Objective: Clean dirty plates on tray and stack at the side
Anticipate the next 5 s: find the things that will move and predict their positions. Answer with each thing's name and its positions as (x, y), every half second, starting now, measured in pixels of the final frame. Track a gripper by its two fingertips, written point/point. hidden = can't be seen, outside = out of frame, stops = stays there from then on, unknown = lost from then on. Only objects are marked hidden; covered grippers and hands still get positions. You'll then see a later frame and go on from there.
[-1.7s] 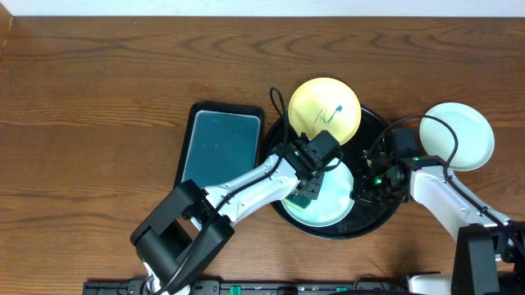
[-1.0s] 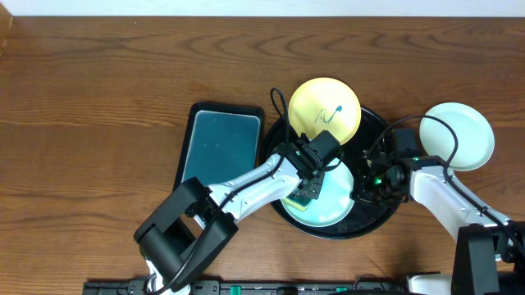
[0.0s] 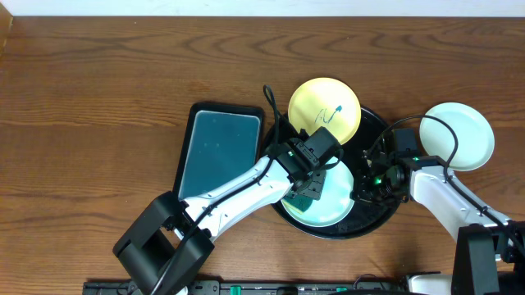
robot's left gripper: (290, 179)/(313, 184) (289, 182)/(313, 187) (290, 185)/(313, 190) (292, 189)/(310, 194) (295, 190)/(306, 193) (295, 189)/(307, 193) (294, 185)/(307, 188) (291, 185)/(308, 190) (295, 186)/(306, 189) stops

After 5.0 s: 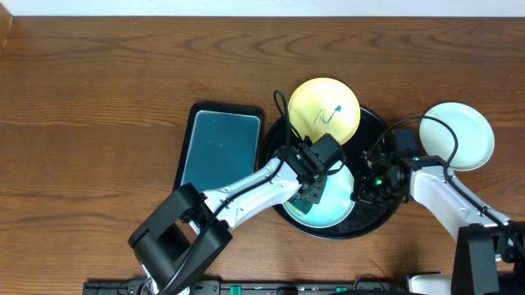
green and yellow sponge: (305, 195) (306, 195) (307, 195) (307, 195) (307, 196) (307, 197) (308, 195) (309, 193) (318, 198) (327, 203) (315, 190)
robot's left gripper: (297, 186)/(307, 189) (297, 185)/(308, 188) (303, 187)/(306, 188) (298, 186)/(312, 190) (298, 186)/(311, 190) (298, 187)/(313, 192) (306, 190)/(308, 191) (307, 188)/(309, 189) (325, 186)/(327, 187) (321, 194)/(324, 194) (292, 180)/(294, 180)

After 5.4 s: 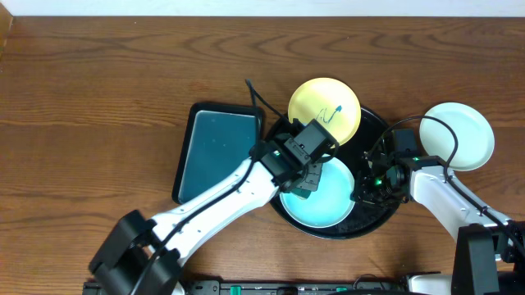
green and yellow sponge: (305, 179) (260, 163) (221, 151) (211, 151) (211, 162) (226, 171) (242, 173) (242, 172) (235, 169) (227, 166) (226, 167)
pale mint plate: (317, 190) (317, 190) (317, 190) (314, 189) (311, 188) (311, 188) (311, 188) (311, 188) (312, 182) (315, 171) (316, 161)
robot's left gripper: (298, 170)/(301, 171) (254, 155)/(256, 155) (207, 140)/(210, 140) (203, 146)/(206, 146) (204, 158)/(206, 157) (219, 170)/(222, 170) (240, 172)/(242, 171) (241, 169)/(243, 169) (224, 160)/(227, 160) (222, 163)/(224, 163) (221, 168)/(223, 167)
robot's right gripper: (352, 197)/(355, 198) (352, 193)/(355, 194) (352, 191)/(355, 192) (344, 191)/(346, 191) (344, 191)/(347, 191) (345, 190)/(345, 190) (345, 190)/(345, 190) (345, 190)/(345, 190) (345, 190)/(345, 190) (352, 170)/(352, 170) (354, 156)/(354, 156)

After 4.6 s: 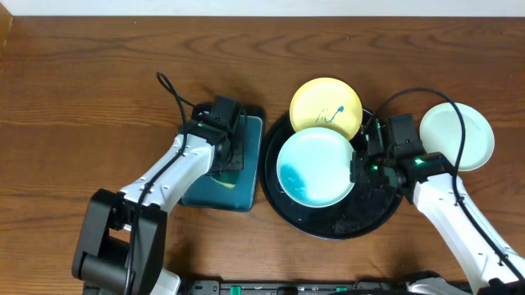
pale mint plate: (316, 167) (316, 159) (316, 149) (307, 133) (282, 116) (251, 112) (233, 114) (230, 113) (230, 110) (240, 106) (282, 99)
robot's left gripper: (222, 163)/(225, 162) (220, 167)/(223, 167) (200, 159)/(230, 155) (158, 172)/(189, 157) (154, 174)/(184, 159) stops
robot's right gripper: (353, 166)/(353, 166) (354, 155)/(354, 155) (354, 151)/(354, 151) (350, 132)/(350, 132) (321, 108)/(321, 108) (286, 106)/(286, 106) (270, 104)/(270, 104) (261, 98)/(261, 98) (255, 93)/(255, 93) (273, 99)/(273, 99) (324, 84)/(324, 84)

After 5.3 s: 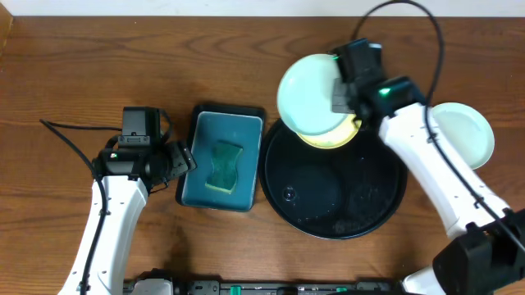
pale mint plate: (316, 95) (384, 106) (449, 123) (463, 137) (462, 138) (456, 135) stops
robot's right gripper: (357, 95)/(357, 95) (431, 111)/(431, 111) (488, 154)/(488, 154) (490, 164)/(490, 164) (489, 161)/(491, 165) (480, 144)/(499, 179) (431, 124)/(450, 143) (358, 92)/(386, 95) (351, 110)/(375, 113) (351, 125)/(366, 128) (353, 129)/(353, 129)

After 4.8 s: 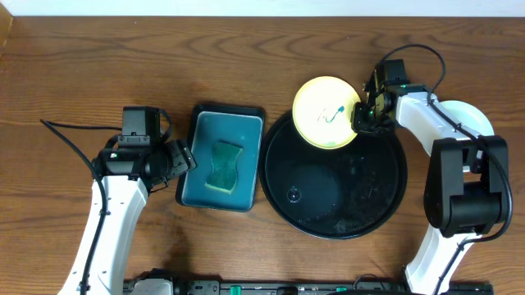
yellow plate with blue stain: (327, 112) (319, 135) (322, 160) (317, 165) stops
robot's left gripper: (154, 174)/(184, 158) (154, 174)/(184, 158) (155, 173)/(185, 157) (178, 165)/(209, 154) (194, 172)/(224, 164) (203, 167)/(232, 162) (205, 169)/(232, 163) (207, 167)/(233, 163) (207, 169)/(233, 164) (210, 167)/(237, 163) (211, 166)/(238, 163)
robot's right gripper: (354, 128)/(358, 129) (352, 146)/(352, 146) (358, 175)/(358, 175) (351, 165)/(351, 165) (343, 174)/(355, 173) stops

